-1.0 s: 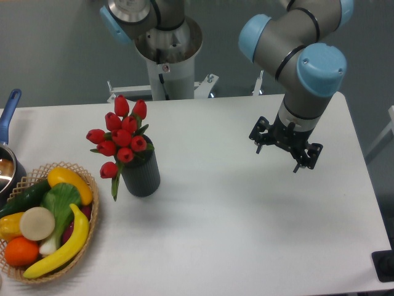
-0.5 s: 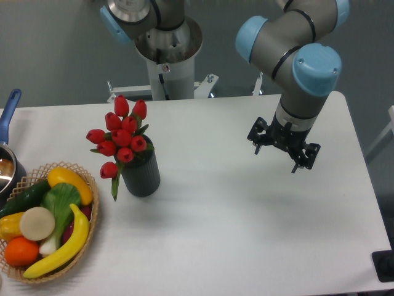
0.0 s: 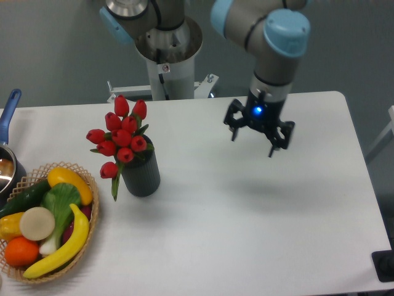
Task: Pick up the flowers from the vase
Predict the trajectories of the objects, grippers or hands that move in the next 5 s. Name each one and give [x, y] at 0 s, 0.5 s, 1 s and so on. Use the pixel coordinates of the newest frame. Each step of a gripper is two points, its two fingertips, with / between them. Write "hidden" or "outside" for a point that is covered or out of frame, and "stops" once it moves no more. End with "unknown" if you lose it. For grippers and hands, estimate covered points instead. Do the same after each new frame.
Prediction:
red tulip bouquet: [122, 139] [122, 139] [122, 139] [122, 139] [120, 142] [121, 141] [116, 133] [123, 116] [138, 97] [165, 90] [217, 118]
dark gray cylindrical vase: [140, 166] [140, 166] [140, 166] [140, 166] [140, 166] [140, 166] [137, 162] stops
gripper: [265, 150]/[232, 136] [211, 132]/[179, 116] [180, 132]/[151, 113] [165, 138]/[137, 116] [147, 157]/[122, 132] [134, 155]/[122, 142] [123, 136]/[123, 136] [128, 124]/[128, 124] [137, 108]/[137, 108] [146, 95]/[146, 95] [215, 129]/[215, 129]

